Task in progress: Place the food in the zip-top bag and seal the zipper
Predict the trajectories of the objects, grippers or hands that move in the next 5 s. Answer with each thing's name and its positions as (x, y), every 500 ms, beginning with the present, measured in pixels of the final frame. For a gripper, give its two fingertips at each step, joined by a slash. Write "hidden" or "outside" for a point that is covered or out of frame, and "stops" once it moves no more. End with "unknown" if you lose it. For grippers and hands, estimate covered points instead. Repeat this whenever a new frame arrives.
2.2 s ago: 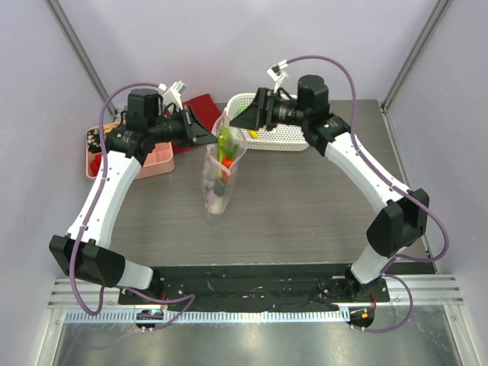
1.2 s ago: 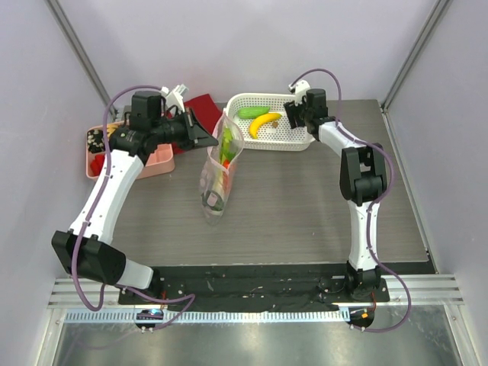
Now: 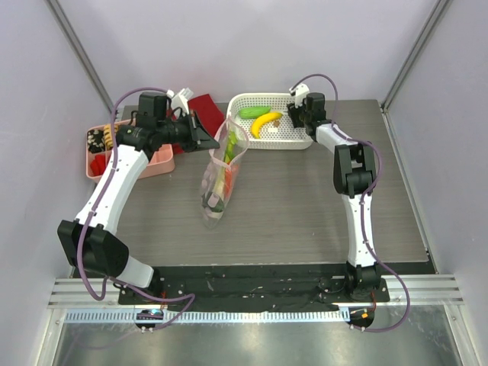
dark green avocado: (213, 202) (212, 205) (211, 206) (211, 206) (211, 206) (211, 206) (210, 207) (209, 210) stops
dark red round fruit: hidden (294, 112) (294, 112) hidden (297, 104) (288, 92) (252, 96) (227, 138) (211, 176) (203, 191) (202, 191)
right gripper: (295, 127)/(288, 106) (300, 121)/(296, 101) (299, 112)/(292, 107) (292, 121)/(292, 110) (294, 120)/(294, 106) (284, 106)/(287, 95) (250, 113)/(258, 103) (229, 154)/(235, 138) (243, 131)/(247, 122) (258, 117)/(258, 111) (262, 123)/(258, 117)

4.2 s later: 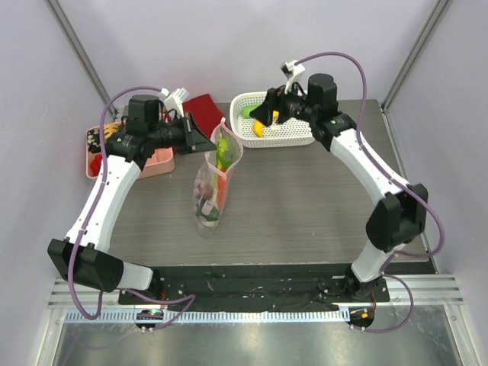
yellow banana: (265, 121) (265, 121) (266, 122) (266, 115) (262, 91) (257, 67) (226, 100) (209, 134) (216, 142) (215, 184) (216, 194)
right gripper: (251, 115)/(254, 111) (262, 118)/(261, 111) (260, 128)/(255, 121) (259, 128)/(253, 122) (253, 107)/(252, 102) (248, 86)/(250, 81) (220, 116)/(223, 112) (203, 148)/(206, 144) (205, 156)/(209, 152) (212, 159)/(219, 154) (246, 131)/(241, 118)

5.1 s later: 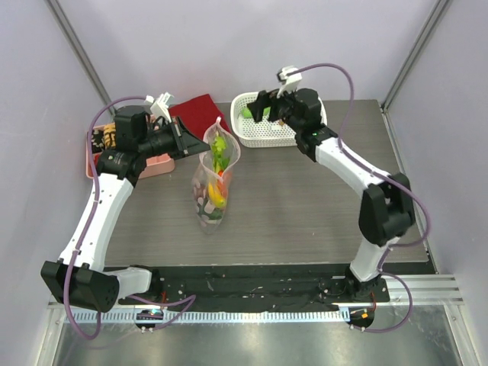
light green cucumber: (257, 111) (257, 111) (257, 111) (257, 108) (262, 92) (268, 72) (268, 44) (215, 112) (210, 153) (211, 156) (212, 164)
left gripper: (210, 149)/(210, 147) (210, 149)/(210, 147) (210, 152)/(210, 150) (207, 153)/(207, 150) (207, 153)/(207, 150) (207, 153)/(207, 150) (206, 152)/(206, 149) (204, 152)/(204, 150) (203, 153)/(203, 150) (202, 153)/(202, 151) (203, 157)/(203, 154)
right gripper: (257, 122)/(247, 106) (269, 124)/(257, 111) (257, 127)/(257, 104) (253, 125)/(258, 104) (260, 109)/(265, 93) (270, 85)/(276, 77) (265, 54)/(273, 48) (213, 117)/(218, 113) (207, 155)/(211, 151) (213, 155)/(217, 151) (222, 155)/(224, 152)

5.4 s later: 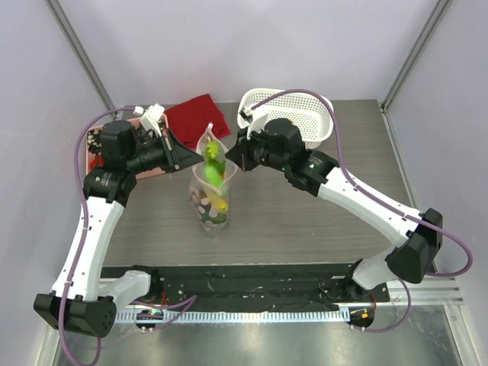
clear zip-top bag with pink dots: (212, 181) (225, 190) (239, 195) (241, 195) (241, 194) (241, 193) (238, 193) (236, 197) (235, 197) (235, 196) (239, 197)
dark green avocado: (212, 214) (230, 218) (240, 214) (240, 214) (239, 214) (240, 214) (240, 213) (240, 213) (238, 216) stops
dark red round fruit: (200, 199) (216, 216) (232, 218) stops
yellow banana: (217, 200) (233, 205) (248, 203) (248, 202) (248, 201) (248, 200) (248, 198) (247, 198) (246, 200) (246, 201) (247, 206)
light green cucumber: (213, 175) (226, 195) (243, 200) (244, 199) (243, 197) (243, 195) (243, 193) (242, 193) stops
left gripper: (204, 160)/(204, 158) (214, 183)/(210, 177) (203, 191)/(189, 174) (208, 193)/(197, 173) (211, 187)/(208, 180) (211, 184)/(210, 181) (211, 184)/(210, 181) (210, 184)/(209, 181) (208, 186)/(208, 183) (205, 183)/(204, 180) (208, 181)/(207, 178)
right gripper: (225, 156)/(226, 154) (232, 154)/(234, 151) (233, 164)/(234, 161) (233, 163)/(234, 160) (231, 166)/(229, 157) (216, 173)/(211, 150) (204, 179)/(199, 157) (202, 178)/(199, 171) (219, 175)/(218, 170) (261, 169)/(262, 164) (286, 180)/(287, 171)

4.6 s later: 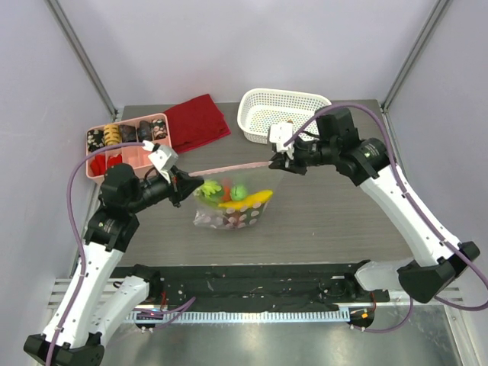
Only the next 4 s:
clear zip-top bag with pink dots: (236, 195) (240, 197) (243, 197) (241, 199) (227, 198) (210, 178) (207, 175) (248, 203) (259, 207)
dark green avocado: (239, 217) (241, 219) (243, 219) (240, 222) (225, 227) (208, 213) (190, 207) (217, 215) (232, 213)
dark red round fruit: (232, 218) (231, 219) (233, 219) (229, 221) (211, 220) (197, 200) (185, 191) (219, 195) (235, 191)
yellow banana: (246, 201) (247, 207) (251, 208) (248, 210) (229, 215) (209, 201) (199, 195) (239, 215) (255, 216)
light green cucumber: (239, 193) (241, 197) (247, 196) (246, 198) (233, 204) (219, 197) (211, 193) (249, 211) (262, 213)
left gripper: (204, 182)/(204, 179) (208, 180)/(208, 177) (217, 181)/(216, 177) (218, 179)/(217, 176) (200, 169)/(201, 160) (169, 160)/(179, 132) (168, 162)/(175, 136) (179, 173)/(188, 150) (199, 181)/(186, 145)
right gripper: (269, 168)/(270, 162) (289, 182)/(291, 173) (268, 182)/(268, 163) (242, 186)/(242, 170) (222, 178)/(225, 174) (207, 157)/(209, 154) (219, 155)/(221, 152) (283, 188)/(285, 185) (307, 177)/(317, 174)

